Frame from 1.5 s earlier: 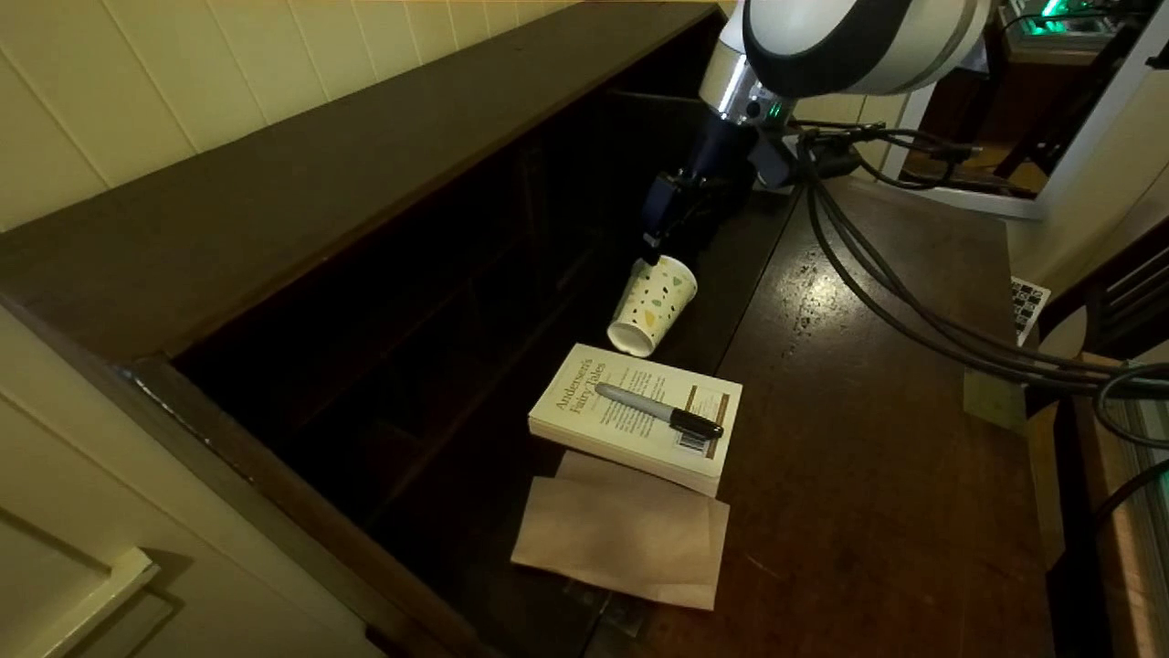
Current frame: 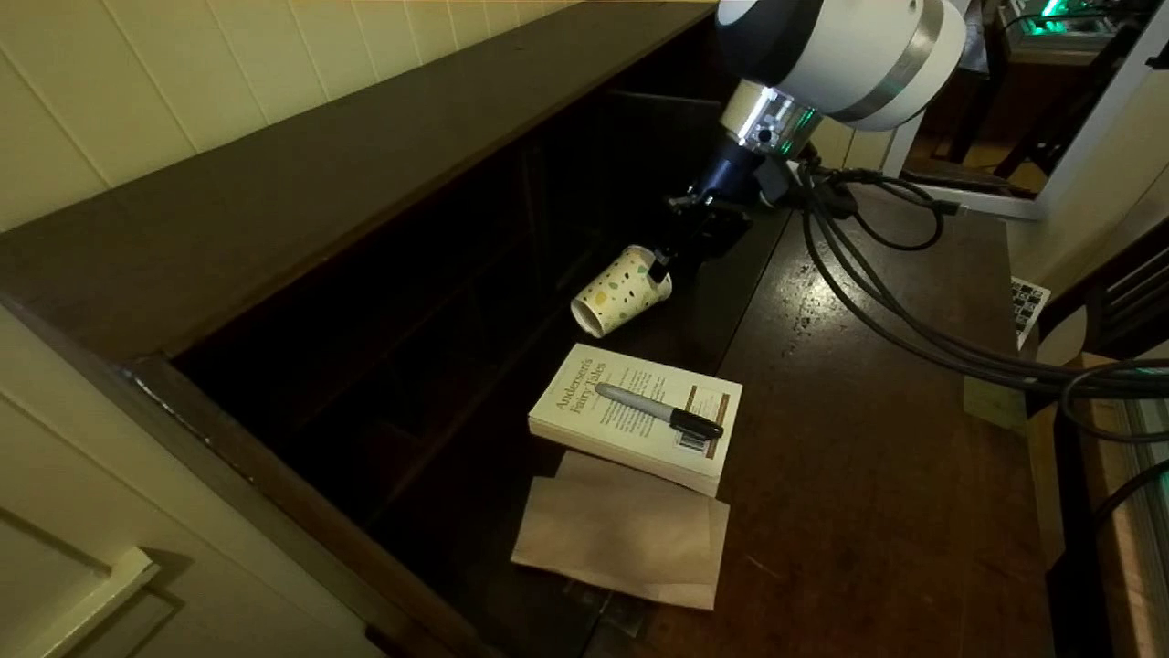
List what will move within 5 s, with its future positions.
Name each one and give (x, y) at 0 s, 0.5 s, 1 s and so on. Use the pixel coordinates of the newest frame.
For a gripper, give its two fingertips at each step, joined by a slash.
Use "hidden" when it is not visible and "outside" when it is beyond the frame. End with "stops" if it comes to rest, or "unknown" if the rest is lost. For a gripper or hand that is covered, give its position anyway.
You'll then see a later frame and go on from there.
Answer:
patterned paper cup: (623, 291) (622, 291) (621, 292) (616, 294) (619, 273) (629, 265) (648, 273) (673, 271) (699, 258) (718, 267) (738, 288)
gripper: (681, 280)/(657, 279) (689, 258)/(644, 258) (664, 262)/(615, 254) (632, 275)/(602, 268) (607, 252)/(603, 251) (609, 247)/(607, 247) (636, 274)/(634, 275) (667, 275)/(666, 277) (688, 261)/(686, 264) (698, 268)/(696, 270) (713, 283)/(704, 292)

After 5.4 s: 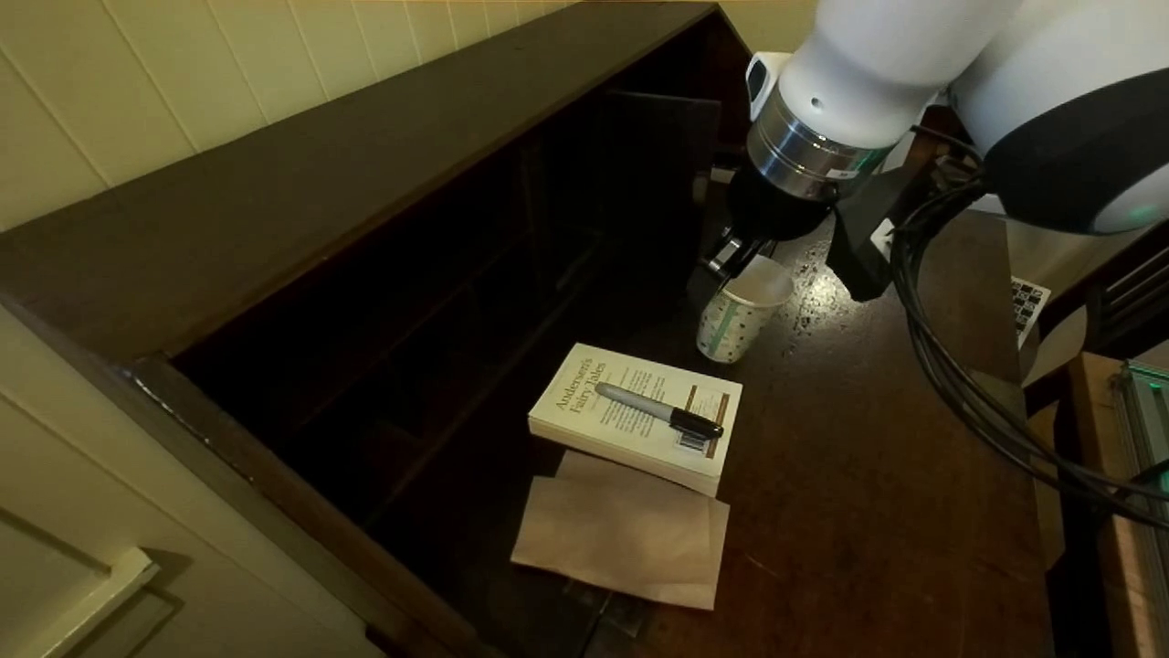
small dark wooden cabinet door: (656, 181) (656, 181) (656, 181) (656, 181) (656, 181) (656, 181) (654, 182) (634, 189) (610, 196) (596, 196) (581, 196)
gripper: (724, 271)/(695, 301) (736, 261)/(690, 307) (734, 250)/(684, 293) (732, 196)/(675, 228) (751, 112)/(692, 135) (755, 67)/(698, 86) (724, 97)/(672, 110) (660, 123)/(605, 126) (623, 132)/(571, 135) (614, 158)/(566, 162) (575, 150)/(527, 151)

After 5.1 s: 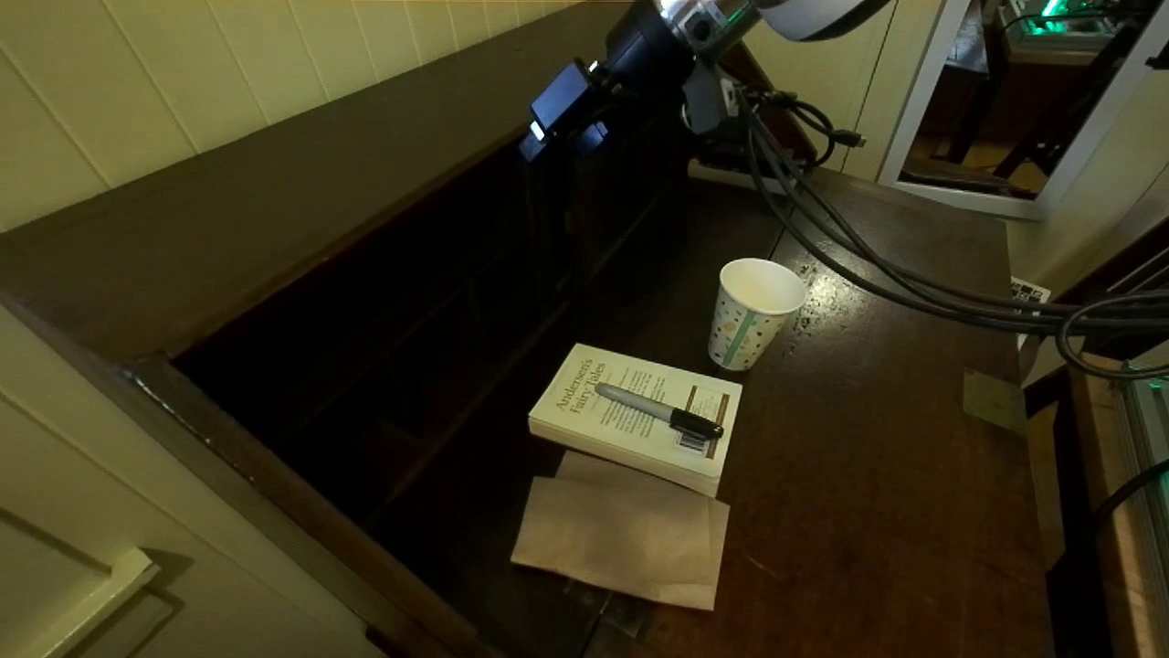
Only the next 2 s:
gripper: (576, 154)/(528, 156) (578, 160)/(530, 157) (616, 163)/(562, 155) (697, 158)/(644, 163) (752, 111)/(695, 121)

